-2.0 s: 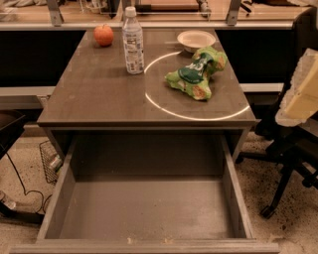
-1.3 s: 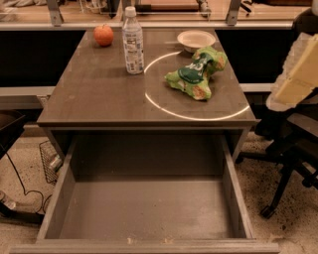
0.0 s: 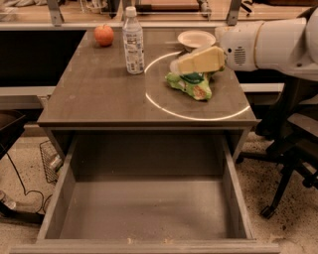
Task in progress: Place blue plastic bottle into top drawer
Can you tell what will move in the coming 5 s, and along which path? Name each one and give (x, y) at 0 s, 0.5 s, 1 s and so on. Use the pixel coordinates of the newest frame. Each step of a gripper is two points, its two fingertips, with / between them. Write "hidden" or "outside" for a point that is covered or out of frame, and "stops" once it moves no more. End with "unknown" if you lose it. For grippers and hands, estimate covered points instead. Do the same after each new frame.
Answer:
clear plastic bottle with white cap: (133, 44) (133, 44) (133, 44) (133, 44) (133, 44) (133, 44) (133, 44) (130, 44) (122, 44) (114, 46) (111, 47)
robot gripper: (173, 67)/(218, 31) (165, 63)/(211, 27) (157, 59)/(205, 22) (150, 50)/(200, 16) (139, 39)/(192, 6) (130, 36)/(179, 6) (122, 34)/(166, 6) (106, 40)/(147, 19) (96, 49)/(126, 34) (100, 47)/(112, 38) (99, 48)/(110, 38)

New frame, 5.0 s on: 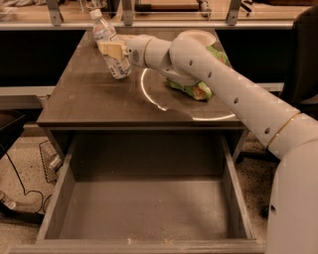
clear plastic bottle with white cap: (111, 47) (108, 47) (115, 42) (123, 46) (125, 65) (127, 84) (134, 100) (148, 98) (161, 94) (181, 86) (214, 73)
robot gripper: (99, 48)/(110, 38) (97, 47)/(108, 38) (103, 42)/(116, 34) (110, 44)/(126, 39) (112, 63)/(133, 57) (113, 81)/(139, 76) (118, 98)/(147, 91) (133, 97)/(161, 91) (148, 94)/(174, 88) (171, 86)/(191, 80) (206, 70)/(220, 66)

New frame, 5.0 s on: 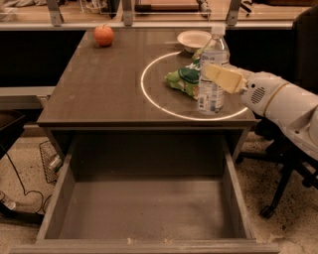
clear plastic bottle with white cap: (214, 73) (214, 76) (209, 82) (203, 110) (189, 136) (170, 160) (150, 173) (133, 171) (114, 170) (113, 172) (112, 174)
robot gripper: (206, 70)/(220, 66) (207, 73)/(219, 69) (201, 79)/(214, 74) (196, 112)/(208, 100) (181, 141)/(191, 123) (162, 168)/(169, 145) (142, 181)/(149, 157) (124, 179)/(132, 157) (105, 178)/(113, 156) (104, 179)/(113, 158) (103, 181)/(111, 160)

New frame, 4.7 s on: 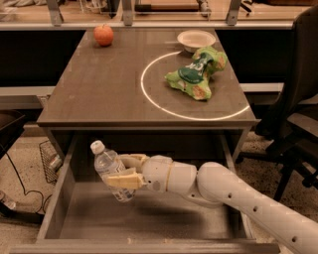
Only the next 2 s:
clear plastic bottle with white cap: (113, 173) (112, 175) (110, 178) (111, 182) (118, 190)
robot gripper: (104, 180)/(112, 159) (103, 182)/(111, 161) (102, 185)/(109, 164) (103, 189)/(110, 168) (110, 198)/(118, 175)

